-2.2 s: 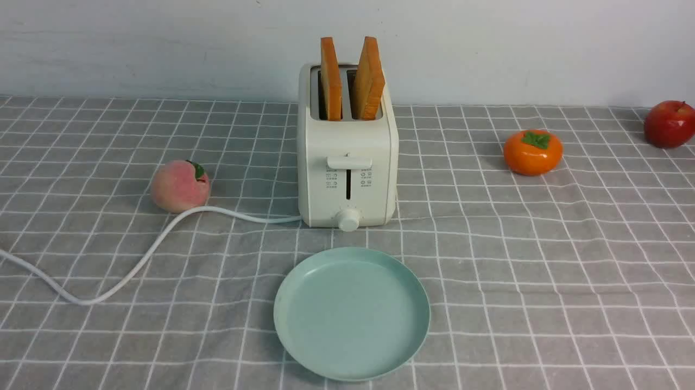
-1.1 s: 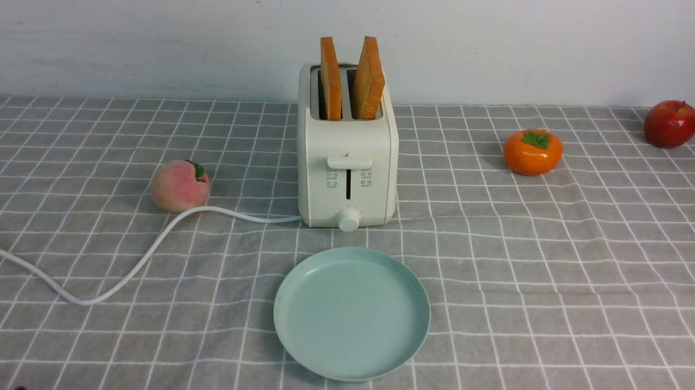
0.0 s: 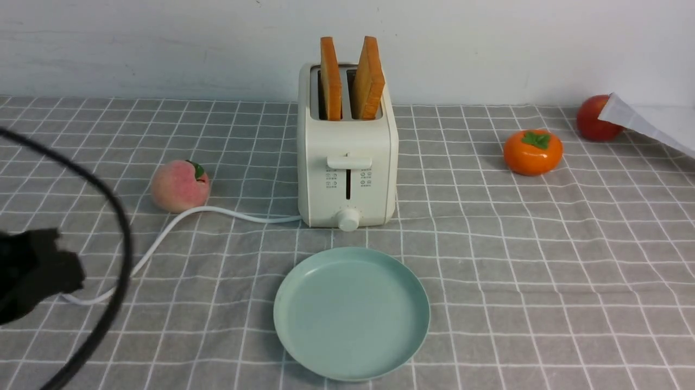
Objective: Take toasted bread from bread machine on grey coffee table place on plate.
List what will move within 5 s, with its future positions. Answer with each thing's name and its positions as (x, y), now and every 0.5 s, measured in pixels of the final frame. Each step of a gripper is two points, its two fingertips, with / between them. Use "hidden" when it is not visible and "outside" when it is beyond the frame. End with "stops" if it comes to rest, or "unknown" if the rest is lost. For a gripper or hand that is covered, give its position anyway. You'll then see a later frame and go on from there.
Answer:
toast slice: (331, 91) (331, 91) (331, 91) (327, 126) (322, 161) (358, 258) (371, 304) (356, 311) stops
toast slice: (367, 91) (367, 91) (367, 91) (367, 91) (367, 91) (367, 91) (367, 91) (367, 91) (367, 91) (367, 91) (455, 36)
red apple: (599, 118) (549, 108) (548, 106) (553, 101) (557, 96) (551, 94) (543, 94) stops
robot's left gripper: (72, 272)/(72, 272) (299, 108)/(299, 108) (313, 76)/(353, 69) (327, 80)/(333, 79) (260, 23)/(270, 22) (348, 246)/(356, 244) (345, 275)/(355, 274) (245, 220)/(276, 224) (134, 222)/(134, 222) (92, 300)/(92, 300) (77, 307)/(77, 307)
robot's right gripper: outside outside outside outside outside outside outside outside (504, 94)/(519, 94) (348, 89)/(388, 87) outside

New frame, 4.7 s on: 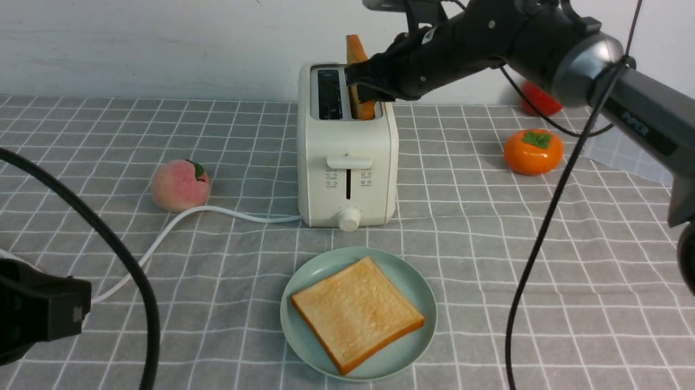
toast slice: (356, 314) (356, 314) (356, 314) (342, 314) (337, 314) stops
toast slice: (362, 88) (517, 2) (397, 245) (355, 272) (346, 291) (355, 300) stops
light green plate: (358, 313) (358, 313) (358, 313) (344, 312) (338, 311) stops
robot's left gripper: (83, 299)/(83, 299) (74, 306)/(74, 306) (68, 322)/(68, 322) (61, 336)/(61, 336) (60, 337)/(60, 337) (65, 324)/(65, 324) (76, 290)/(76, 290) (82, 308)/(82, 308) (91, 339)/(91, 339) outside outside
robot's right gripper: (359, 93)/(372, 92) outside (434, 225)/(442, 223) (365, 271)/(372, 272) (393, 291)/(427, 284) (670, 136)/(684, 133) outside outside outside outside outside

